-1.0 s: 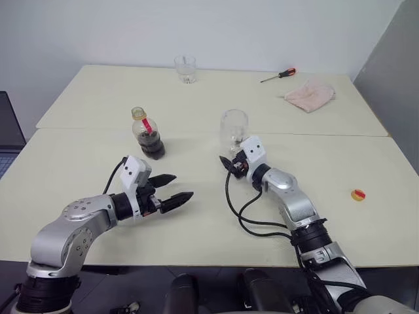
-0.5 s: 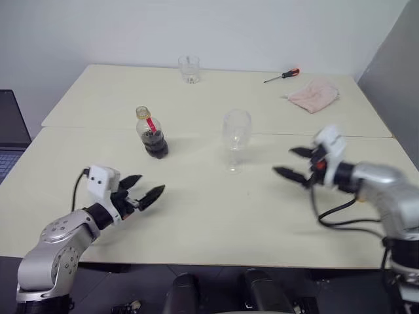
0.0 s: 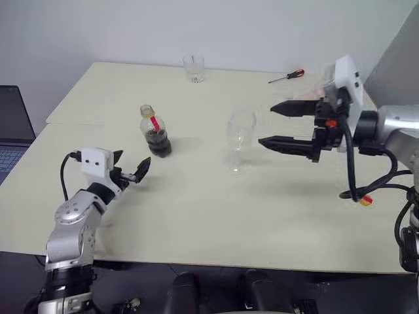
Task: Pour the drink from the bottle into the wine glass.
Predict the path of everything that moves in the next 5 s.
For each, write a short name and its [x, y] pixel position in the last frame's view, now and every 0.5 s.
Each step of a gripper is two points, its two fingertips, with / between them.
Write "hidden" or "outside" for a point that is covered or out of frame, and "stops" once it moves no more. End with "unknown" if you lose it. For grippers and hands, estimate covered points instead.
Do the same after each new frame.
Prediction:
plastic bottle of dark drink: [153, 133] [153, 133] [156, 132] [160, 132] [166, 112] [190, 91] [203, 88] [211, 90] [215, 90] [216, 88] [218, 86]
left gripper: [123, 150]/[151, 157] [135, 137]/[160, 146] [143, 131]/[167, 139] [148, 128]/[171, 135] [155, 111]/[178, 114] [181, 86]/[197, 98] [196, 78]/[205, 96] [206, 77]/[208, 98] [211, 75]/[209, 97] [215, 73]/[209, 94] [217, 71]/[209, 92]
right gripper: [258, 141]/[270, 109] [251, 147]/[262, 114] [249, 151]/[260, 118] [250, 151]/[264, 119] [274, 153]/[291, 125] [288, 158]/[313, 137] [287, 169]/[314, 148] [285, 176]/[313, 155] stops

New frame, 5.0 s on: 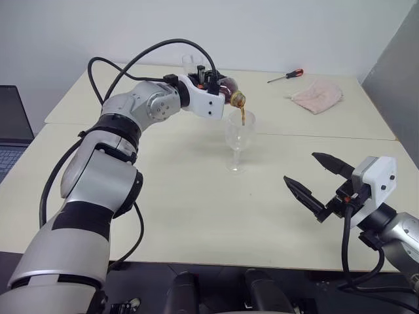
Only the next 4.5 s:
plastic bottle of dark drink: [218, 86] [218, 85] [218, 85] [219, 82] [219, 80] [219, 78] [202, 88] [164, 108] [156, 122] [154, 126]
left gripper: [217, 71]/[209, 92] [218, 71]/[208, 91] [218, 71]/[208, 90] [219, 69]/[208, 88] [219, 67]/[210, 86] [215, 65]/[211, 86] [194, 78]/[199, 94] [153, 108]/[172, 109] [143, 119]/[171, 118] [121, 107]/[149, 120]
right gripper: [283, 176]/[312, 154] [284, 176]/[312, 154] [285, 175]/[313, 154] [285, 175]/[314, 154] [285, 174]/[314, 153] [285, 173]/[313, 153] [279, 168]/[307, 145] [267, 158]/[293, 128] [259, 155]/[282, 122] [266, 150]/[283, 116]

